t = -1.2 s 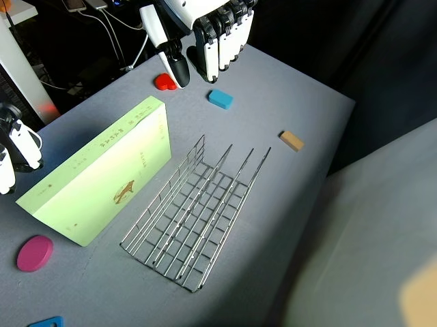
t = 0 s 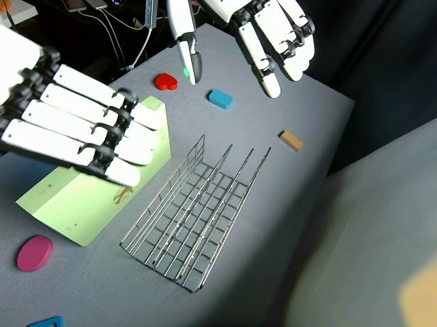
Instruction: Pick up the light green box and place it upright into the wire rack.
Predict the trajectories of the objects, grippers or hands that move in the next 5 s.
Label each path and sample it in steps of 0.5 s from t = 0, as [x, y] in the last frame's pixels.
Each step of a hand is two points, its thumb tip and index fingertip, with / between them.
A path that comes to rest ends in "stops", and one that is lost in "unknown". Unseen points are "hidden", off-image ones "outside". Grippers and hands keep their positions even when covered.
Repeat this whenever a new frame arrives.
light green box: [102, 173] [102, 173] [102, 173] [102, 173] [96, 169] [90, 166] [94, 162] [115, 159] [137, 151] [151, 151] [158, 158]
left robot hand: [72, 116]/[160, 123] [96, 116]/[173, 121] [99, 126]/[168, 134] [102, 131]/[167, 142] [98, 128]/[153, 139] [95, 125]/[139, 136] [98, 115]/[140, 126] [113, 96]/[163, 104] [141, 90]/[189, 95] [160, 96]/[205, 104] [168, 110]/[211, 119]
right robot hand: [195, 82]/[274, 95] [221, 74]/[296, 83] [227, 67]/[299, 74] [229, 65]/[300, 72] [230, 64]/[302, 71] [231, 63]/[303, 69] [232, 62]/[304, 68] [233, 61]/[303, 68] [233, 61]/[302, 69] stops

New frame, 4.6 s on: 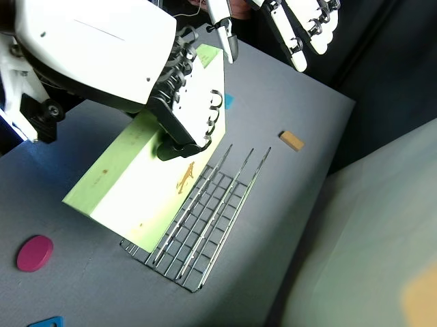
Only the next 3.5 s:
light green box: [153, 152] [160, 160] [163, 173] [166, 181] [168, 187] stops
left robot hand: [163, 99]/[206, 107] [169, 112]/[212, 123] [171, 131]/[211, 141] [174, 142]/[212, 153] [176, 150]/[214, 161] [176, 152]/[219, 165] [169, 147]/[223, 163] [152, 140]/[214, 161]
right robot hand: [232, 61]/[301, 69] [231, 62]/[300, 70] [226, 66]/[293, 75] [224, 68]/[291, 79] [223, 70]/[290, 82] [219, 77]/[285, 91] [210, 86]/[276, 104] [201, 93]/[268, 113]

